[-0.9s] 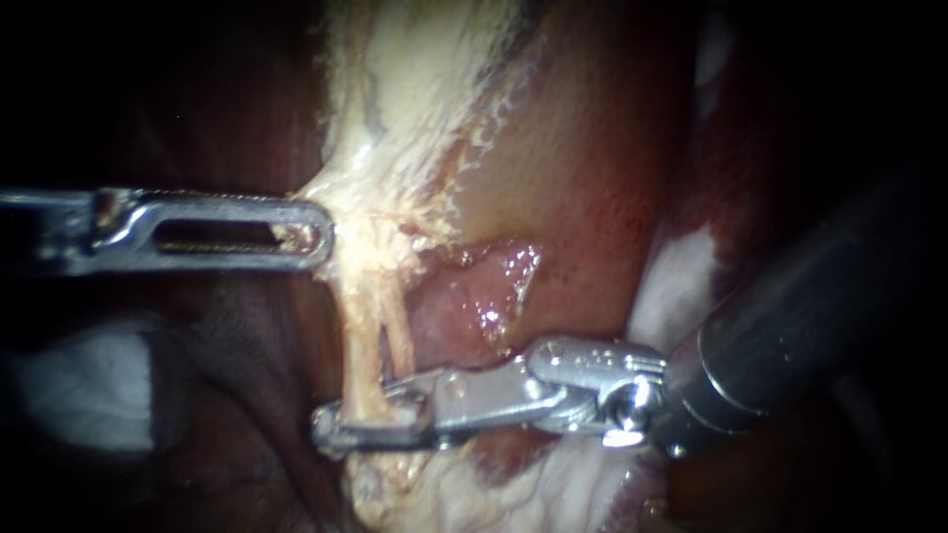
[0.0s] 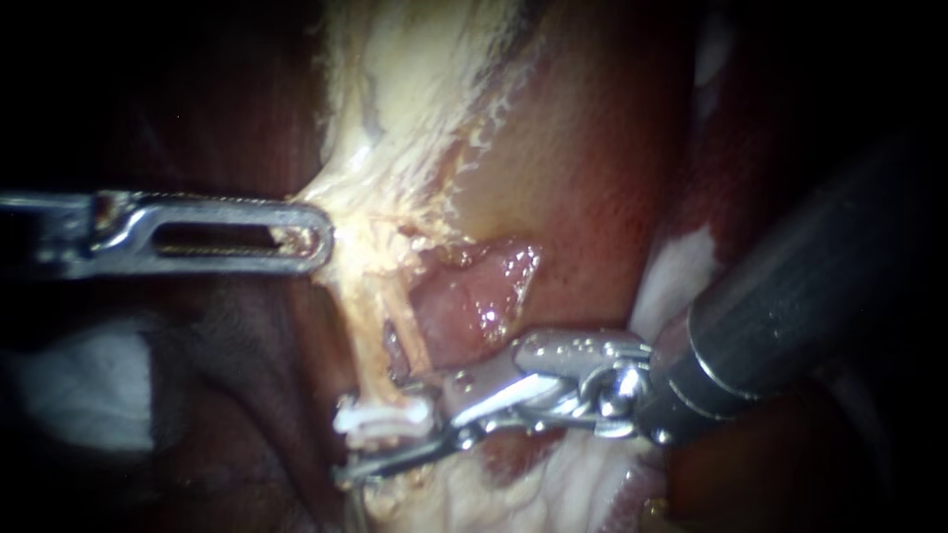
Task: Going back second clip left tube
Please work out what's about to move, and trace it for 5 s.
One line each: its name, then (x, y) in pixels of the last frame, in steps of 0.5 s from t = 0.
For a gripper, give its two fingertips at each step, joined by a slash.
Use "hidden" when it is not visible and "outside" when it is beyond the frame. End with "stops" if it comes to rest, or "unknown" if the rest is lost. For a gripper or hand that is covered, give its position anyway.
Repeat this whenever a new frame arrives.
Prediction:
white surgical clip: (382, 415) (399, 408) (402, 410) (388, 420) (382, 416) (376, 418) (376, 440) (384, 426) (398, 411) (396, 411) (390, 413)
right gripper: (353, 403)/(339, 477) (385, 382)/(372, 467) (411, 372)/(401, 465) (419, 375)/(416, 473) (398, 377)/(386, 478) (380, 384)/(362, 487) (374, 408)/(365, 515) (392, 393)/(384, 499) (414, 370)/(414, 474) (465, 340)/(481, 447) (539, 302)/(559, 417)

